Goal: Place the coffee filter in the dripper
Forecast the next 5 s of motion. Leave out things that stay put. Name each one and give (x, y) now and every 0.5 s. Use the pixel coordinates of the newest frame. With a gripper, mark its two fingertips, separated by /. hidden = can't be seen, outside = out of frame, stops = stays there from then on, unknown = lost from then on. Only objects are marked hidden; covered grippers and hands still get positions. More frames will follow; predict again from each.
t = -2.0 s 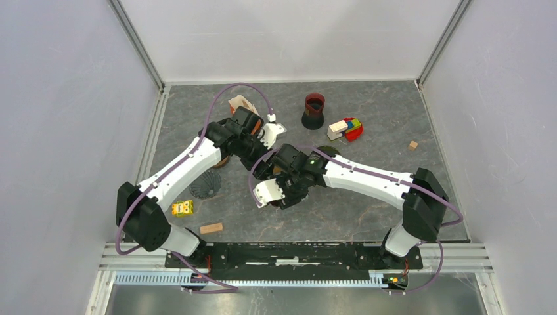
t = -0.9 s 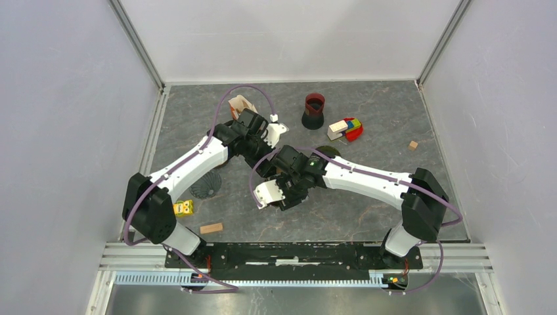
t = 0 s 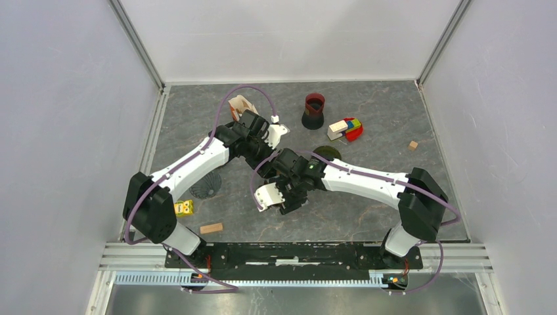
robot's left gripper: (262, 163)/(274, 175) (262, 160)/(274, 174) (261, 157)/(273, 173) (261, 155)/(274, 172) (261, 154)/(274, 171) (260, 153)/(273, 171) (259, 151)/(272, 169) (265, 148)/(278, 166) (265, 146)/(278, 164) (264, 152)/(278, 169) (262, 157)/(276, 174)
robot's right gripper: (293, 204)/(284, 187) (293, 205)/(284, 186) (294, 205)/(283, 183) (295, 203)/(284, 181) (292, 199)/(281, 175) (290, 198)/(279, 174) (290, 197)/(281, 173) (291, 196)/(281, 171) (293, 194)/(283, 169) (297, 197)/(287, 173) (296, 202)/(285, 179)

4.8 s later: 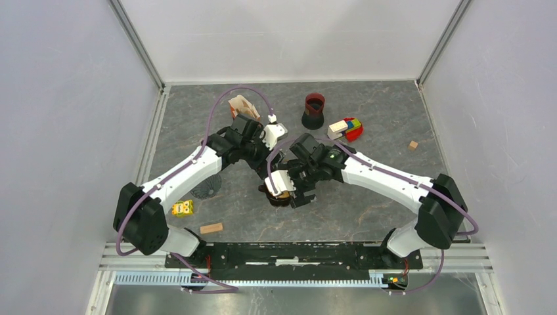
robot's right gripper: (296, 201)/(285, 178) (295, 202)/(285, 179) (295, 203)/(284, 180) (295, 202)/(285, 180) (297, 203)/(286, 180) (299, 203)/(288, 180) (292, 200)/(283, 176) (291, 201)/(281, 177) (289, 192)/(280, 166) (290, 204)/(279, 180) (290, 209)/(280, 187)

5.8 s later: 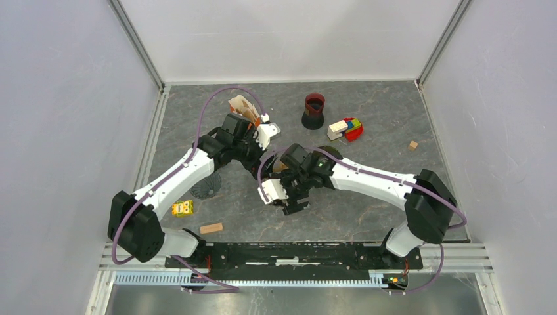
robot's left gripper: (259, 156)/(272, 173) (258, 156)/(271, 173) (258, 155)/(270, 173) (258, 155)/(270, 173) (259, 149)/(272, 168) (261, 146)/(274, 164) (242, 126)/(260, 137) (229, 140)/(248, 151) (222, 143)/(242, 156) (213, 144)/(234, 156) (197, 145)/(217, 153)
robot's right gripper: (291, 209)/(281, 187) (290, 207)/(279, 186) (290, 206)/(279, 184) (287, 202)/(276, 179) (287, 200)/(276, 176) (290, 196)/(280, 171) (301, 160)/(303, 133) (329, 147)/(341, 130) (330, 157)/(338, 147) (333, 154)/(334, 152) (333, 158)/(334, 156)

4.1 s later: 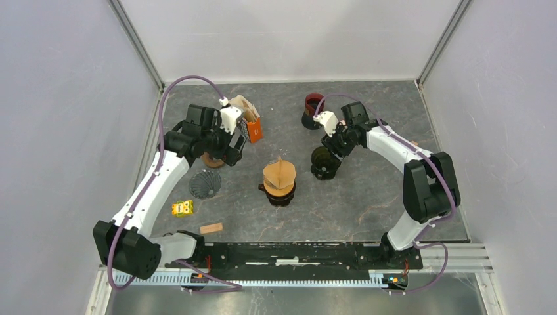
wooden ring holder: (215, 156) (215, 156) (215, 156) (215, 156) (217, 155) (232, 151) (273, 141) (308, 142) (317, 156) (325, 169) (328, 175)
dark green dripper: (326, 162) (327, 164) (328, 172) (328, 179) stops
robot's left gripper: (220, 143)/(240, 156) (209, 145)/(229, 156) (195, 144)/(215, 152) (198, 144)/(215, 151) (206, 149)/(215, 153) (208, 143)/(214, 146) (243, 103)/(249, 106) (304, 135)/(308, 140) (319, 157)/(323, 162) (321, 158)/(324, 164) (322, 162)/(325, 168)
robot's right gripper: (332, 157)/(338, 149) (333, 154)/(334, 152) (332, 161)/(333, 160) (332, 169)/(333, 168) (332, 170)/(336, 162) (335, 163)/(342, 151) (344, 154)/(353, 143) (370, 154)/(382, 146) (372, 156)/(383, 149) (370, 158)/(381, 151) (368, 159)/(379, 151)

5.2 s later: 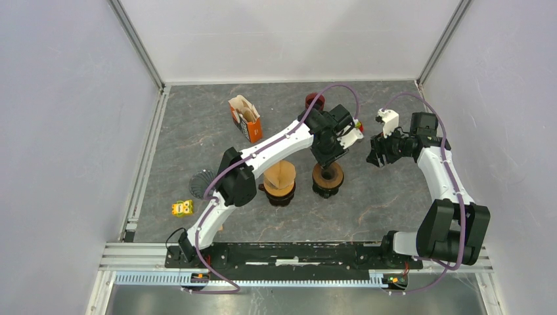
ribbed glass dripper cone: (205, 184) (205, 184) (205, 184) (205, 184) (205, 184) (205, 184) (205, 184) (205, 184) (207, 181) (215, 168) (248, 122)
robot's left gripper: (322, 162)/(326, 168) (322, 161)/(328, 171) (319, 146)/(329, 162) (269, 118)/(284, 133) (244, 124)/(261, 136) (231, 127)/(249, 138) (203, 162)/(221, 170) (189, 178)/(206, 183) (194, 181)/(203, 183) (202, 167)/(202, 167) (236, 109)/(236, 109)
robot's right gripper: (367, 159)/(378, 151) (366, 159)/(377, 152) (365, 159)/(375, 151) (353, 153)/(363, 142) (343, 156)/(351, 142) (339, 161)/(346, 147) (336, 166)/(342, 151) (336, 166)/(342, 151) (336, 169)/(342, 154) (336, 168)/(343, 153) (337, 163)/(343, 148)

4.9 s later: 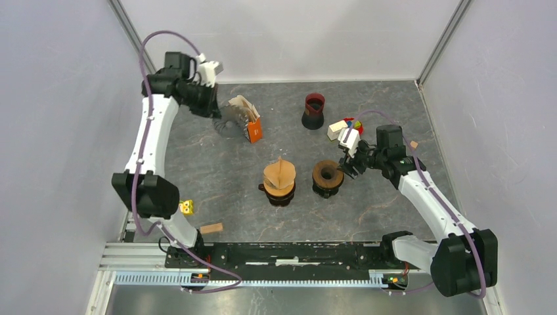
ribbed glass dripper cone: (231, 121) (299, 124) (330, 160) (329, 166) stops
robot's left gripper: (220, 117)/(220, 117) (291, 117)/(291, 117) (323, 151)/(323, 151) (325, 157)/(325, 157) (326, 156)/(326, 156) (324, 158)/(324, 158) (322, 159)/(322, 159) stops
robot's right gripper: (337, 167)/(343, 152) (340, 164)/(345, 145) (344, 176)/(347, 156) (347, 179)/(350, 160) (348, 175)/(351, 157) (337, 183)/(336, 165) (337, 193)/(335, 178) (335, 188)/(334, 180) stops

